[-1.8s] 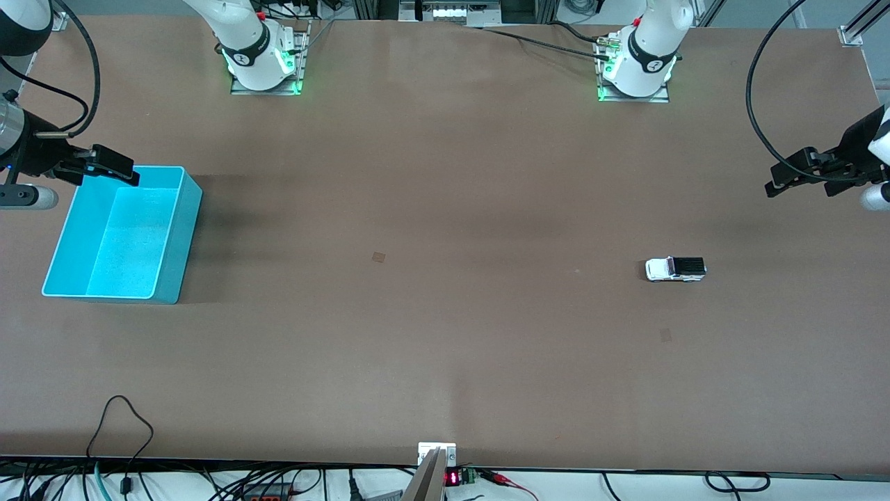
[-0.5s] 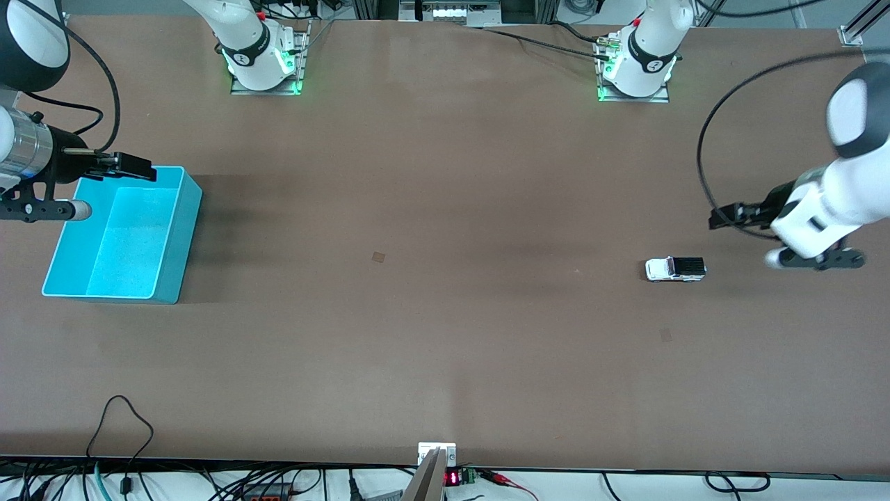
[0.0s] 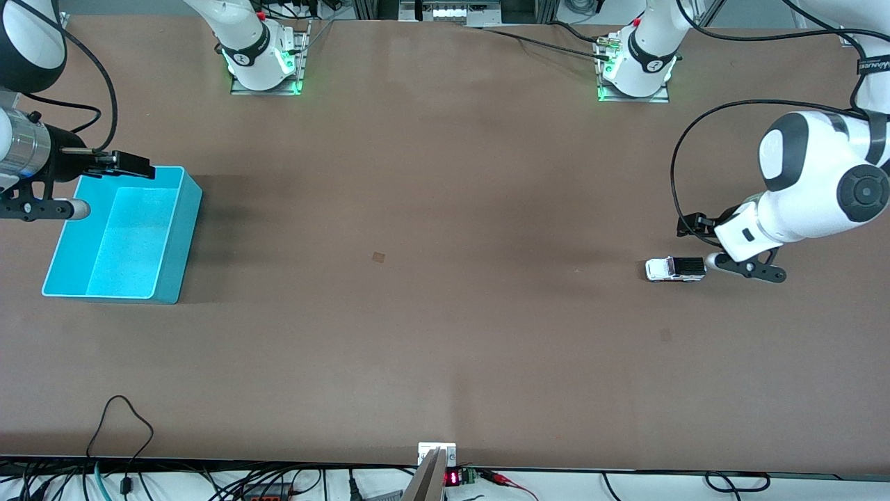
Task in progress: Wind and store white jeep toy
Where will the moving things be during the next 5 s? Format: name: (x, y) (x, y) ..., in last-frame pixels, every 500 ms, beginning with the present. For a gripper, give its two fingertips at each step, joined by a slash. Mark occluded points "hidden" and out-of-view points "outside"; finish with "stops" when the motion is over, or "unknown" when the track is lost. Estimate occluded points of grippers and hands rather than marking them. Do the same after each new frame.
robot's left gripper: (678, 232)/(718, 242) (690, 227)/(719, 257) (686, 238)/(696, 276) (683, 249)/(688, 286) (679, 245)/(685, 281) (676, 245)/(682, 280) (675, 245)/(682, 279) (676, 247)/(682, 278) (675, 255)/(678, 273) stops

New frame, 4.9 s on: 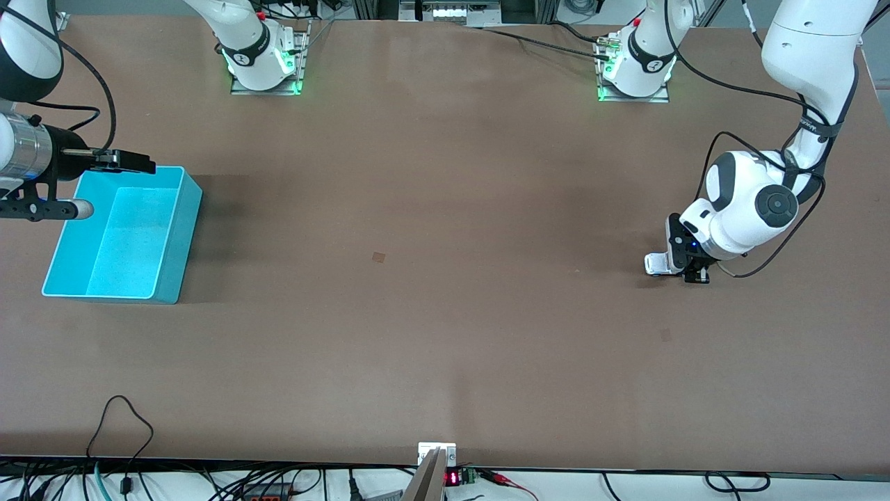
white toy jeep: (673, 263) (682, 263) (690, 263) (704, 262) (722, 262) (731, 261) (741, 260) (743, 259) (712, 261) (655, 266) (585, 270)
robot's left gripper: (676, 255)/(678, 274) (679, 256)/(682, 274) (689, 256)/(693, 275) (706, 256)/(709, 274) (723, 255)/(728, 273) (732, 253)/(737, 272) (741, 252)/(746, 270) (744, 251)/(749, 270) (739, 236)/(742, 273) (721, 231)/(720, 269) (695, 232)/(697, 270)

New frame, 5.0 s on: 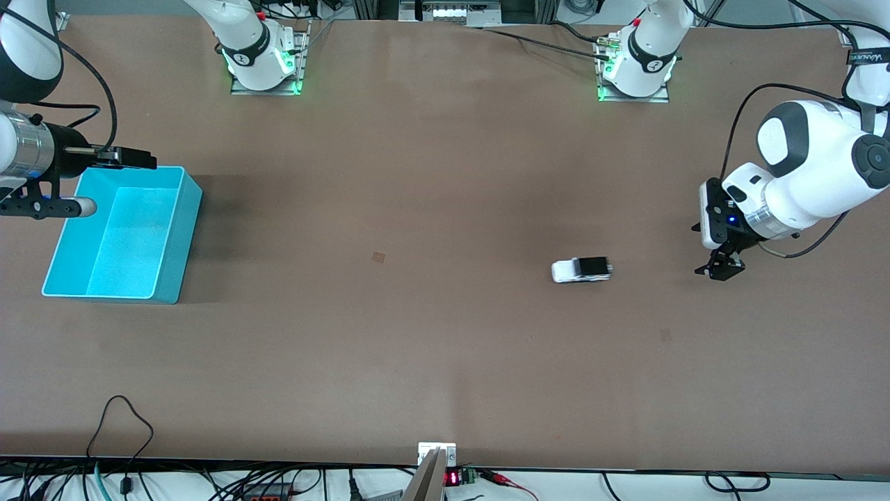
white toy jeep: (581, 270) (509, 274) (437, 279) (373, 281) (333, 284) (324, 285) stops
robot's left gripper: (693, 232)/(696, 271) (672, 232)/(691, 271) (649, 243)/(685, 270) (659, 248)/(702, 261) (712, 231)/(757, 233) (738, 220)/(786, 218) (743, 211)/(793, 211) (760, 208)/(813, 208) (760, 192)/(813, 192) stops
robot's right gripper: (107, 162)/(153, 163) (107, 162)/(153, 163) (107, 162)/(153, 163) (106, 160)/(152, 161) (104, 160)/(150, 160) (125, 186)/(168, 178) (172, 211)/(207, 186) (244, 236)/(265, 201) (276, 265)/(285, 228) (309, 290)/(315, 253) (320, 290)/(324, 254)

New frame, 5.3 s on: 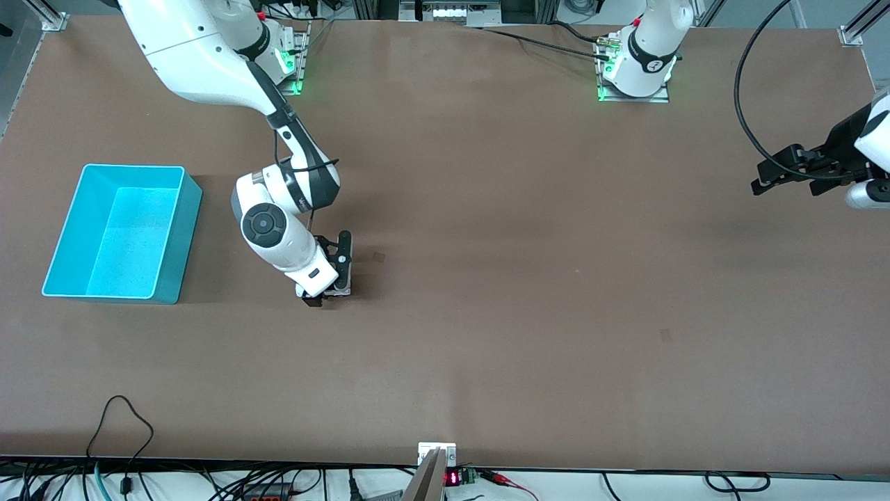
white toy jeep: (324, 285) (324, 285) (294, 291) (217, 269) (140, 246) (127, 230) (136, 233) (137, 233) stops
robot's right gripper: (323, 295)/(327, 260) (326, 291)/(327, 272) (286, 299)/(292, 279) (175, 277)/(193, 261) (107, 248)/(130, 240) (117, 231)/(138, 229) (128, 237)/(149, 235) (127, 237)/(148, 236) (129, 236)/(150, 235) (127, 236)/(151, 235) (113, 236)/(152, 236)

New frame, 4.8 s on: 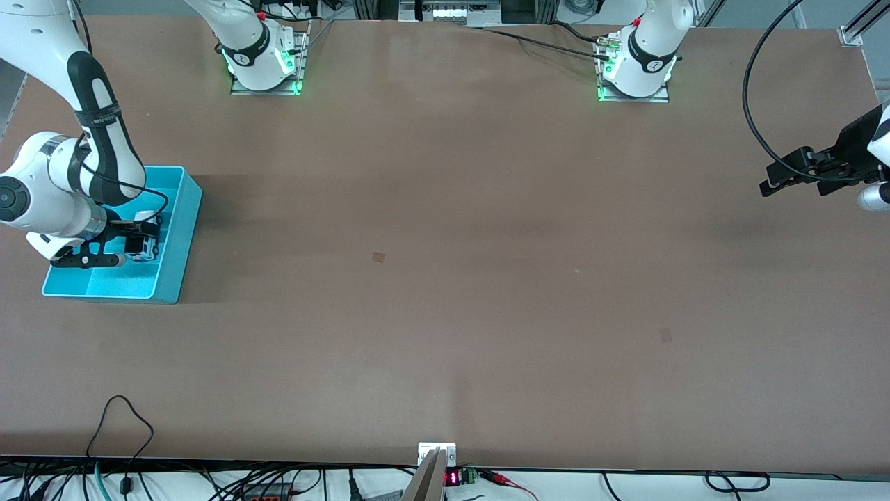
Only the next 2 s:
robot's right gripper: (117, 235)/(155, 235) (97, 236)/(137, 235) (46, 223)/(94, 221) (15, 199)/(70, 195) (48, 190)/(105, 181)

